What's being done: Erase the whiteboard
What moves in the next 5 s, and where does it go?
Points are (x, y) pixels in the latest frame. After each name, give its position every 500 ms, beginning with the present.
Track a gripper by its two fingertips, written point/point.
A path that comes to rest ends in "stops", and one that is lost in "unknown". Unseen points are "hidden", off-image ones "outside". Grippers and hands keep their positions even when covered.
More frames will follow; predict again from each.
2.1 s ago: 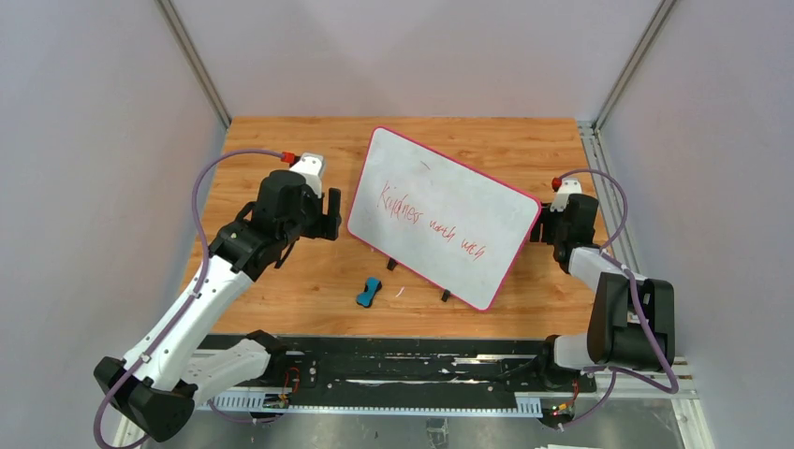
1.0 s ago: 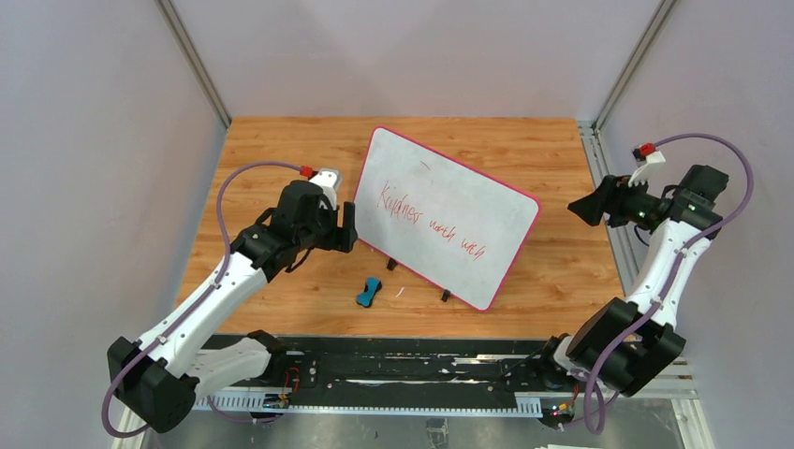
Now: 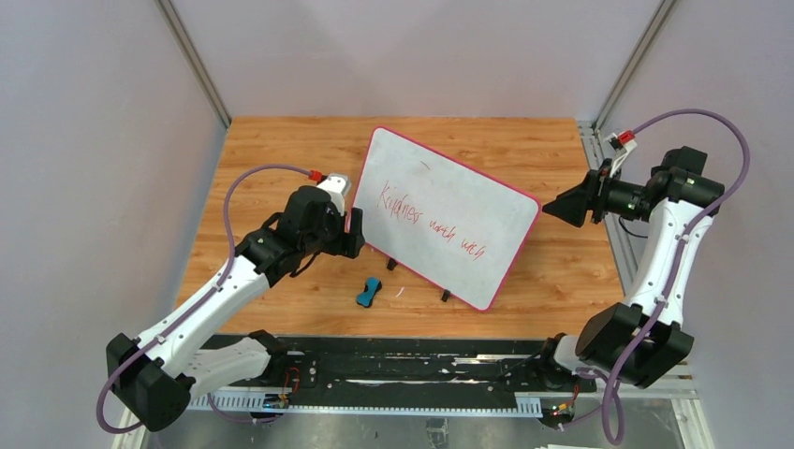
left gripper: (357, 208)/(354, 256) (359, 211)/(355, 257) (360, 212)/(355, 258) (360, 214)/(356, 260) (370, 226)/(362, 270) (388, 247)/(374, 287) (388, 258)/(374, 295) (392, 262)/(377, 300) (393, 266)/(377, 302) (370, 285)/(377, 296) (364, 277)/(375, 285)
right gripper: (542, 207)/(547, 212) (526, 216)/(531, 220) (520, 212)/(524, 217) (514, 214)/(517, 218) stops

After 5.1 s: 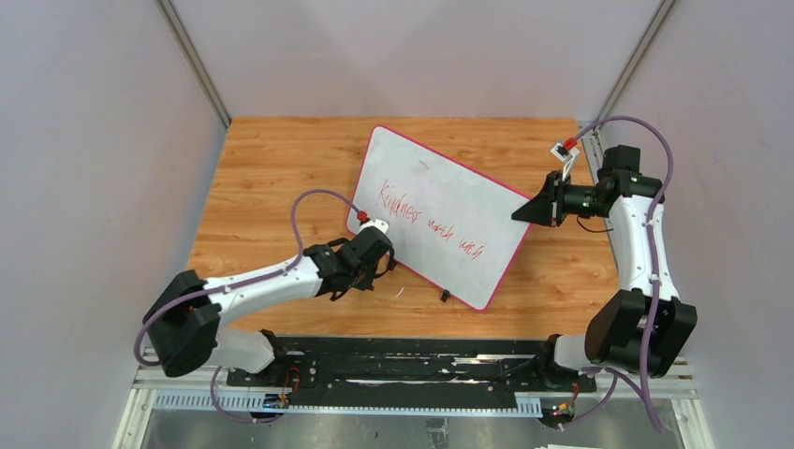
left gripper: (363, 275)/(375, 283) (365, 227)/(377, 232) (373, 194)/(385, 199) (374, 191)/(384, 196) (382, 192)/(393, 197) (389, 193)/(400, 198) (381, 189)/(392, 194) (370, 182)/(381, 187) (381, 186)/(391, 192) (388, 189)/(398, 194) (377, 184)/(388, 189)

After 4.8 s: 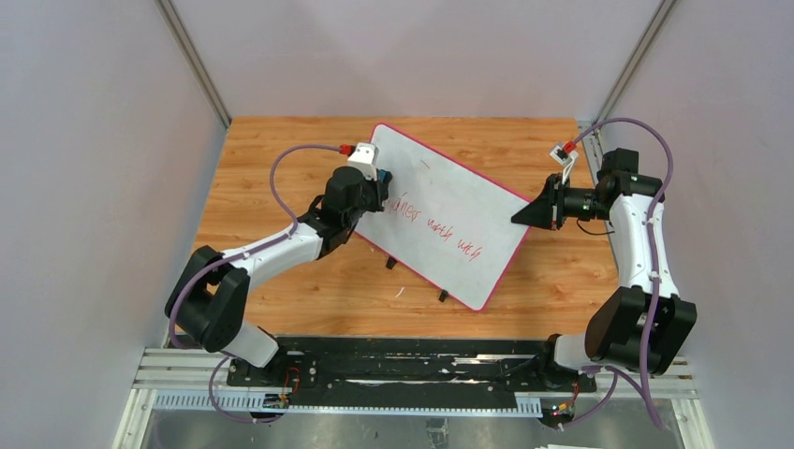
blue eraser: (383, 185) (383, 187) (393, 191) (394, 195) (374, 195) (373, 198) (398, 203) (404, 202) (381, 171) (381, 168) (409, 191)
left gripper: (377, 184)/(388, 189) (377, 186)/(388, 190) (387, 190)/(398, 196) (388, 193)/(398, 199) (368, 193)/(378, 199) (367, 197)/(378, 202) (392, 202)/(403, 207) (398, 201)/(408, 206) (374, 169)/(385, 174) (375, 167)/(385, 172) (403, 190)/(414, 196)

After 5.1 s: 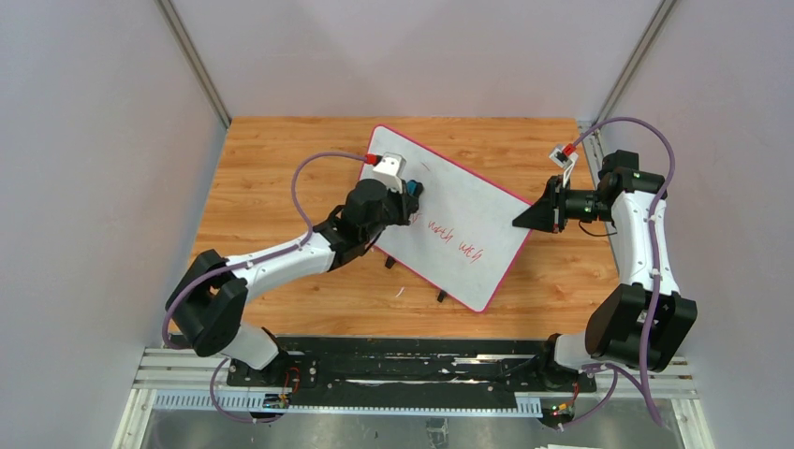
blue eraser: (413, 195) (389, 192) (380, 192) (417, 206) (428, 214) (371, 227) (386, 221) (444, 227) (445, 228) (413, 217) (437, 227)
left gripper: (407, 193)/(418, 200) (383, 190)/(393, 196) (374, 191)/(384, 196) (411, 205)/(422, 211) (422, 211)/(433, 219) (365, 226)/(376, 231) (380, 220)/(391, 225) (438, 225)/(449, 232) (439, 226)/(449, 233) (407, 214)/(417, 221) (430, 225)/(440, 231)

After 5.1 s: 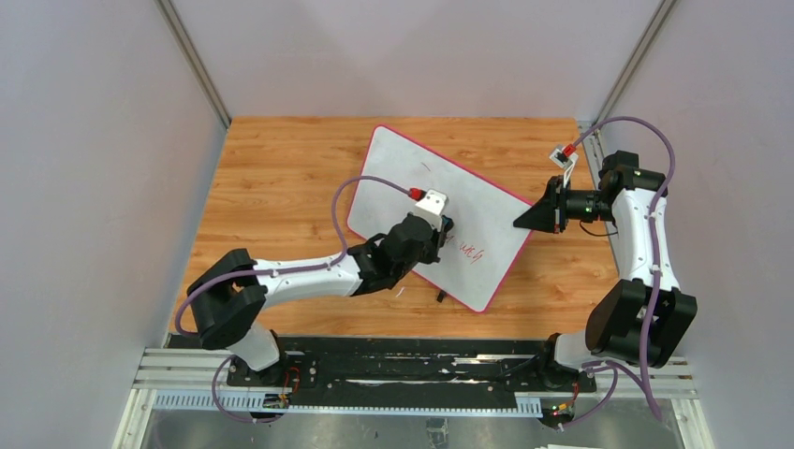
blue eraser: (444, 231) (468, 247) (437, 235) (424, 224) (468, 240) (490, 260) (463, 248) (431, 230) (416, 222) (457, 247) (482, 267)
left gripper: (438, 228)/(448, 234) (462, 244)/(472, 251) (431, 233)/(441, 239) (418, 222)/(428, 228) (462, 238)/(472, 244) (484, 257)/(493, 265) (457, 245)/(467, 252) (425, 227)/(435, 233) (410, 220)/(420, 226) (451, 245)/(460, 252) (475, 264)/(484, 272)

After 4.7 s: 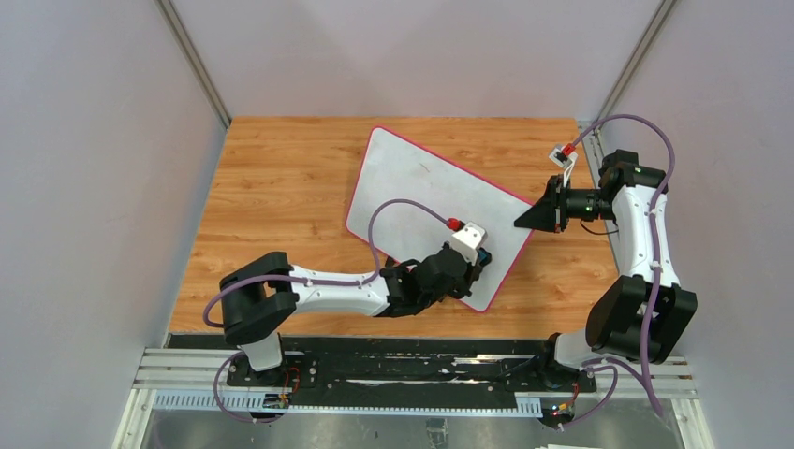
blue eraser: (480, 263) (478, 267) (452, 255) (462, 264) (477, 275) (458, 257) (401, 215) hidden hidden (333, 279) (333, 281)
left gripper: (474, 260)/(483, 268) (472, 264)/(481, 272) (446, 252)/(456, 258) (456, 262)/(466, 268) (471, 272)/(481, 279) (452, 254)/(462, 261) (394, 214)/(404, 219) (335, 190)/(347, 193) (316, 211)/(328, 213) (324, 263)/(336, 266) (326, 278)/(339, 281)

